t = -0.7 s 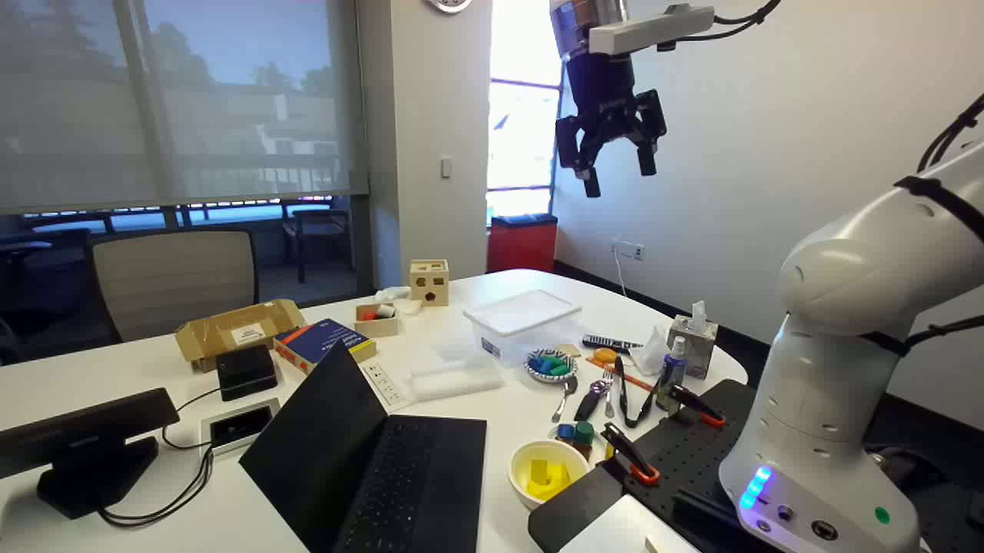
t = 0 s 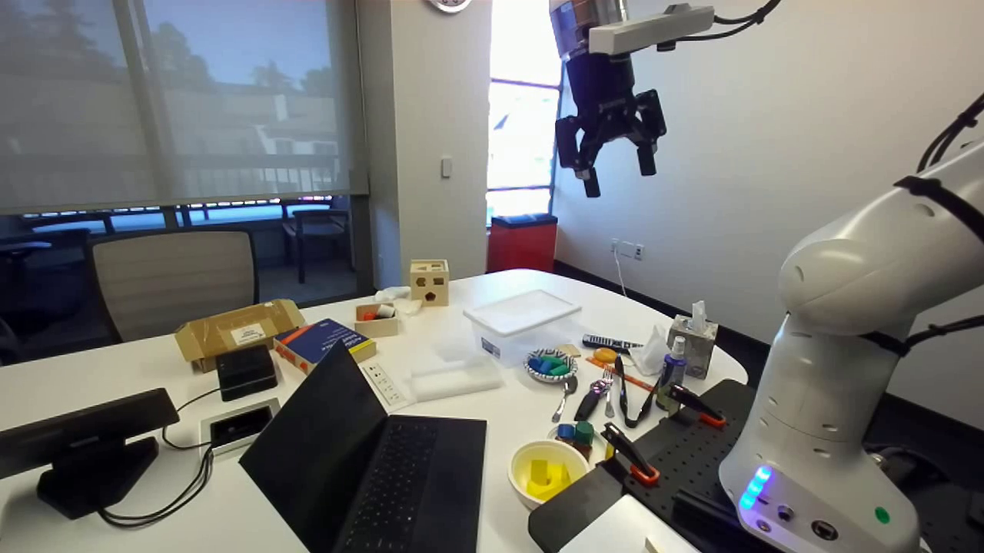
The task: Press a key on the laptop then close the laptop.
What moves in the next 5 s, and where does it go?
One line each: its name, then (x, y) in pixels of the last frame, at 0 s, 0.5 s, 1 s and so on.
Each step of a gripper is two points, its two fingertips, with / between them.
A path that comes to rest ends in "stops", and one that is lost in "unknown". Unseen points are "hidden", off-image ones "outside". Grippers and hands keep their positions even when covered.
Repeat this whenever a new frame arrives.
gripper: (643, 177)/(593, 196) (643, 177)/(593, 196) (571, 215)/(531, 233) (510, 306)/(480, 328) (452, 364)/(424, 390) (414, 420)/(393, 440) (394, 450)/(390, 454) (398, 467)/(397, 468) (396, 465)/(396, 465) (380, 420)/(380, 421) (365, 360)/(350, 366)

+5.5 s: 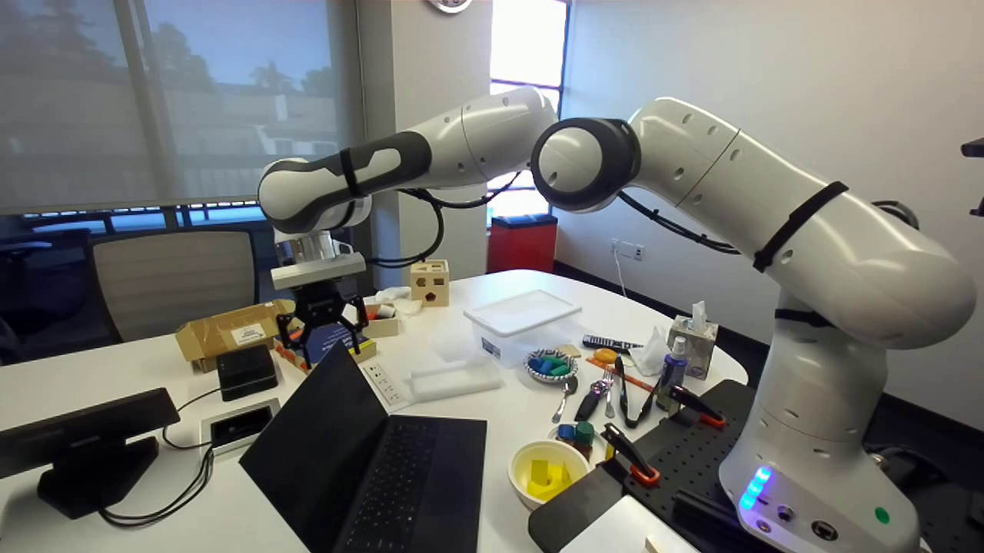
silver laptop with black keyboard: (369, 462) (369, 462) (371, 462) (375, 462) (380, 463) (396, 465) (414, 472) (415, 474) (416, 478) stops
gripper: (354, 354)/(311, 367) (336, 369)/(284, 383) (336, 400)/(284, 418) (349, 400)/(299, 421) (365, 394)/(317, 417) (394, 392)/(351, 417) (425, 396)/(387, 424) (452, 410)/(416, 441) (468, 423)/(434, 456) (471, 433)/(437, 466) (440, 422)/(402, 449)

